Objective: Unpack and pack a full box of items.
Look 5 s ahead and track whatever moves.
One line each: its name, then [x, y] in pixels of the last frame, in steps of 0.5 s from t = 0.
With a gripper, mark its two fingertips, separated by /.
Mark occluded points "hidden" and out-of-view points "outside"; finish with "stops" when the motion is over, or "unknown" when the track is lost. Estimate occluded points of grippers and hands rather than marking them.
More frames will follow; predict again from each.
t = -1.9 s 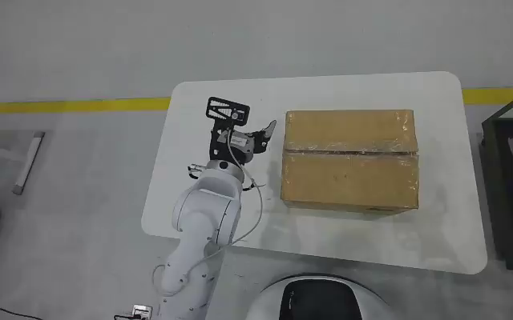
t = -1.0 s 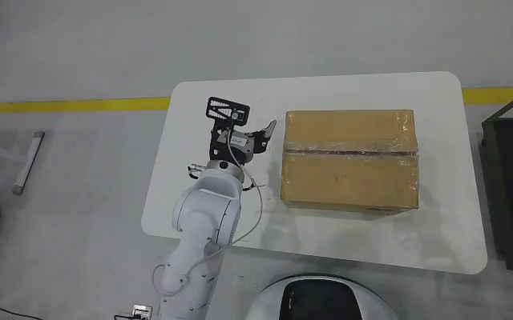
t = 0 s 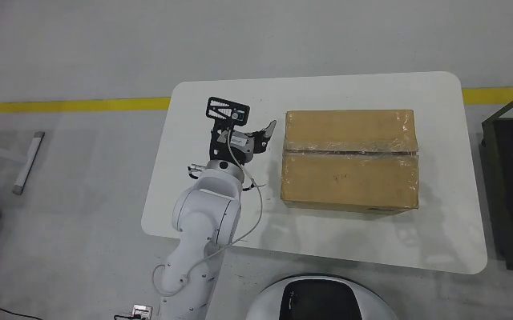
brown cardboard box: [350, 161] [350, 161] [350, 161] [350, 160] [337, 160] [330, 160] stops
clear packing tape strip: [350, 149] [350, 149] [350, 149] [350, 149] [338, 149] [331, 149] stops
robot's left gripper: [218, 109]/[278, 125] [218, 109]/[278, 125] [218, 109]/[278, 125] [218, 109]/[278, 125] [218, 109]/[278, 125] [218, 109]/[278, 125] [259, 113]/[317, 140] [281, 122]/[336, 154] [325, 126]/[375, 172] [336, 138]/[365, 168] [345, 146]/[346, 146]
robot's right gripper: outside [495, 144]/[496, 144] [469, 153]/[470, 153] [413, 155]/[413, 155] [393, 155]/[393, 155] [486, 145]/[487, 144] [511, 145]/[511, 145] [505, 146]/[506, 145] [479, 143]/[479, 143] [473, 144]/[474, 144] [473, 142]/[473, 141]

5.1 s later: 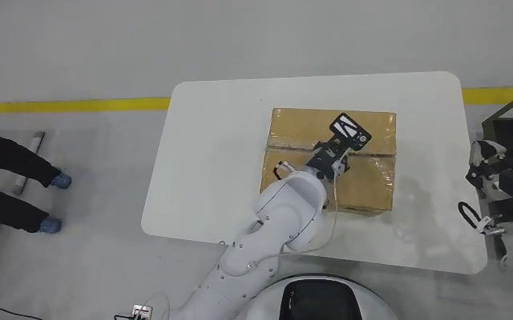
clear packing tape strip: [331, 149] [331, 149] [331, 149] [331, 149] [330, 149] [316, 147] [273, 142] [246, 142] [218, 142] [226, 142] [235, 143]
robot's left gripper: [342, 142]/[343, 143] [297, 117]/[298, 117] [335, 133]/[359, 152] [342, 135]/[382, 180] [353, 145]/[362, 155] [350, 140]/[351, 141] [252, 109]/[252, 109] [184, 123]/[184, 123] [164, 137]/[175, 135] [124, 144]/[179, 131] [115, 147]/[171, 132]
robot's right gripper: [472, 141]/[473, 141] [462, 136]/[462, 136] [468, 137]/[468, 137] [468, 139]/[469, 139] [468, 140]/[468, 140] [465, 139]/[465, 139] [452, 138]/[453, 138] [441, 139]/[442, 139] [441, 141]/[442, 140] [441, 140]/[441, 139] [395, 149]/[396, 148]

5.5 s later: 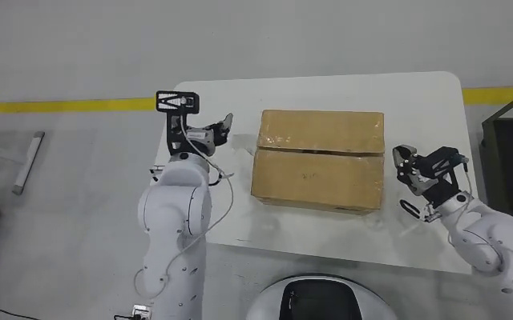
brown cardboard box: [319, 161] [319, 161] [319, 161] [319, 148] [320, 136] [320, 136] [320, 136] [320, 136] [320, 136] [320, 137] [323, 144]
robot's left gripper: [173, 115]/[234, 118] [288, 116]/[338, 152] [292, 119]/[332, 159] [280, 78]/[323, 116] [271, 37]/[310, 76] [271, 42]/[309, 78] [241, 67]/[294, 93] [206, 118]/[265, 135] [204, 122]/[263, 137] [204, 122]/[263, 137] [209, 118]/[269, 136]
robot's right gripper: [391, 149]/[392, 149] [446, 145]/[446, 144] [454, 146]/[454, 146] [457, 145]/[458, 145] [460, 144]/[460, 144] [458, 142]/[458, 142] [416, 159]/[417, 159] [399, 191]/[409, 161] [384, 182]/[402, 138] [359, 172]/[372, 143] [364, 179]/[364, 179]

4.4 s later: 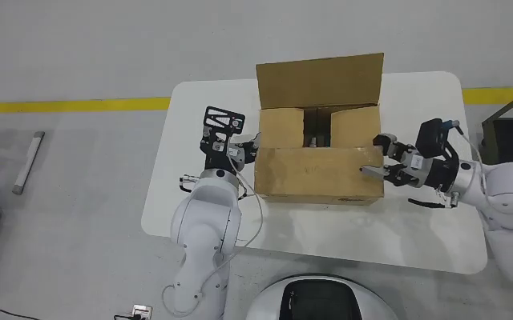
brown cardboard box: [320, 136] [322, 143] [327, 146] [330, 147] [319, 136] [315, 133] [315, 137] [317, 141] [316, 149] stops
small white spray bottle: [311, 158] [309, 164] [311, 167] [312, 169] [307, 159] stops
robot's left gripper: [204, 122]/[263, 137] [206, 121]/[265, 137] [220, 108]/[280, 130] [221, 107]/[280, 130] [222, 108]/[281, 131] [240, 119]/[293, 153] [244, 122]/[295, 162] [239, 124]/[291, 166] [239, 117]/[291, 157] [279, 128]/[316, 170] [263, 125]/[294, 163]
robot's right gripper: [361, 174]/[375, 140] [363, 175]/[363, 174] [358, 203]/[360, 185] [351, 209]/[352, 201] [361, 183]/[361, 183] [360, 186]/[360, 185] [379, 189]/[403, 135] [351, 206]/[359, 167] [345, 215]/[345, 214] [393, 154]/[393, 153] [378, 156]/[378, 155]

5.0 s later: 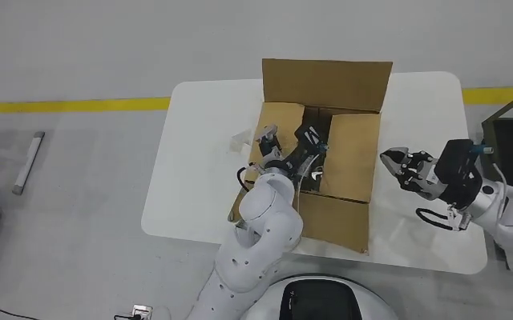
brown cardboard box: [314, 152] [312, 152] [312, 152] [309, 157] [305, 159] [304, 158] [298, 158] stops
clear plastic bottle: hidden hidden [279, 154] [278, 159] [277, 162] [277, 162] [273, 164] stops
small white spray bottle: [306, 158] [305, 158] [305, 159] [305, 163] [305, 165] [305, 165] [302, 166] [297, 166] stops
green-handled adjustable wrench: [321, 159] [320, 158] [321, 160] [320, 163] [320, 164] [320, 164] [315, 164] [310, 163] stops
robot's left gripper: [263, 125]/[294, 163] [272, 134]/[286, 146] [266, 126]/[266, 126] [238, 141]/[240, 141] [172, 141]/[225, 145] [162, 147]/[215, 151] [148, 134]/[209, 142] [220, 120]/[279, 141] [290, 136]/[341, 162] [291, 145]/[341, 163] [290, 158]/[333, 159]
robot's right gripper: [378, 156]/[378, 155] [378, 155]/[378, 154] [390, 148]/[390, 148] [383, 151]/[383, 151] [391, 141]/[391, 141] [396, 144]/[396, 143] [360, 142]/[361, 141] [377, 146]/[377, 146] [403, 150]/[403, 150] [395, 152]/[395, 152] [382, 162]/[383, 161]

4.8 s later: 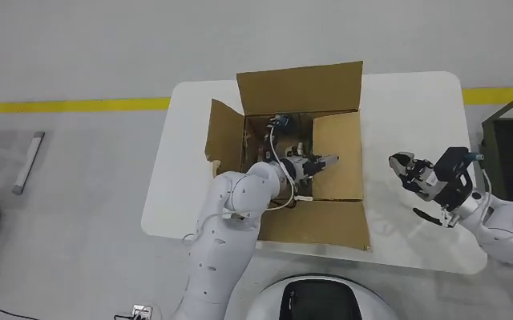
brown cardboard box: [295, 157] [296, 157] [296, 156] [298, 156] [303, 155] [308, 154] [308, 154] [309, 154] [309, 155] [310, 156] [316, 156]
robot's left gripper: [294, 155]/[339, 159] [298, 165]/[339, 165] [313, 159]/[350, 157] [340, 142]/[389, 156] [366, 150]/[419, 186] [383, 155]/[436, 194] [376, 155]/[430, 192] [361, 144]/[415, 177] [271, 144]/[319, 159] [261, 154]/[307, 169] [261, 154]/[307, 169]
robot's right gripper: [387, 158]/[388, 158] [376, 165]/[376, 164] [397, 151]/[410, 138] [426, 149]/[446, 126] [463, 125]/[458, 127] [458, 135]/[461, 131] [416, 140]/[421, 139] [404, 144]/[404, 144] [407, 142]/[407, 142] [406, 143]/[407, 143] [419, 138]/[420, 138]

